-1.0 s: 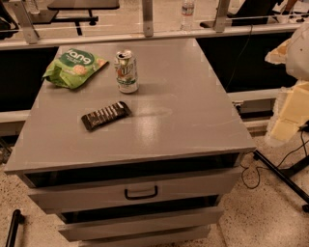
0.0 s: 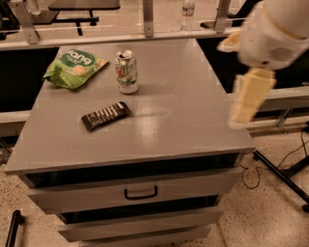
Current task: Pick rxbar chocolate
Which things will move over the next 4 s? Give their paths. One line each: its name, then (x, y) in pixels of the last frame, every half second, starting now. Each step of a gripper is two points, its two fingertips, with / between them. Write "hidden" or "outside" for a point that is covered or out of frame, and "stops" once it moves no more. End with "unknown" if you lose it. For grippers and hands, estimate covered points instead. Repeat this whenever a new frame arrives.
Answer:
robot gripper: (236, 126)/(219, 48) (195, 118)/(169, 50) (163, 115)/(133, 56) (145, 119)/(112, 64) (134, 126)/(103, 74) (128, 129)/(100, 84) (125, 127)/(105, 95) (121, 125)/(109, 105) (120, 124)/(111, 109)

